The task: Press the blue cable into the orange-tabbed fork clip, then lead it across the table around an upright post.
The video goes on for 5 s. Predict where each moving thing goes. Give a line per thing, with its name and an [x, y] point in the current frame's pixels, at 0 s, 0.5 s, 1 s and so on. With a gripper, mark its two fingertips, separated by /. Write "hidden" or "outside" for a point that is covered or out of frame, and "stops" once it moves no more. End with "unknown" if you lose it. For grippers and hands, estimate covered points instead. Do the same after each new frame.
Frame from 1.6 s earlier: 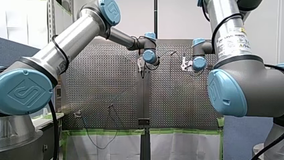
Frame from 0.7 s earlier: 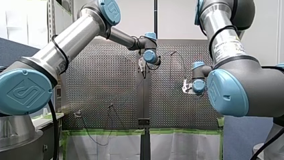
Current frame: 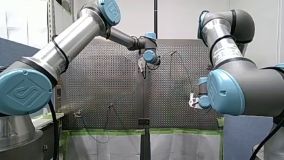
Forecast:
blue cable: [130, 92] [133, 88] [136, 84] [138, 83] stops
left gripper: [156, 63]/[158, 65] [155, 63]/[157, 65] [154, 64]/[156, 66] [154, 64]/[156, 65] [154, 62]/[156, 63] [155, 62]/[157, 62] [158, 57]/[160, 57] [166, 52]/[168, 51] [167, 53]/[169, 53] [165, 54]/[167, 53] [164, 55]/[166, 54]
right gripper: [194, 95]/[196, 96] [200, 104]/[202, 106] [205, 114]/[207, 116] [206, 120]/[208, 121] stops

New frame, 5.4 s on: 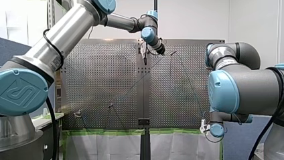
left gripper: [162, 55]/[165, 54] [161, 56]/[163, 55] [157, 50]/[159, 49] [155, 40]/[157, 39] [152, 30]/[154, 29] [150, 28]/[152, 27] [148, 36]/[150, 36] [146, 45]/[148, 46] [141, 59]/[143, 60] [136, 70]/[138, 72] [130, 84]/[131, 85]

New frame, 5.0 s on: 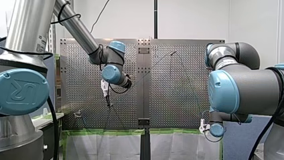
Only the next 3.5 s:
left gripper: [130, 84]/[131, 85] [124, 92]/[126, 94] stops

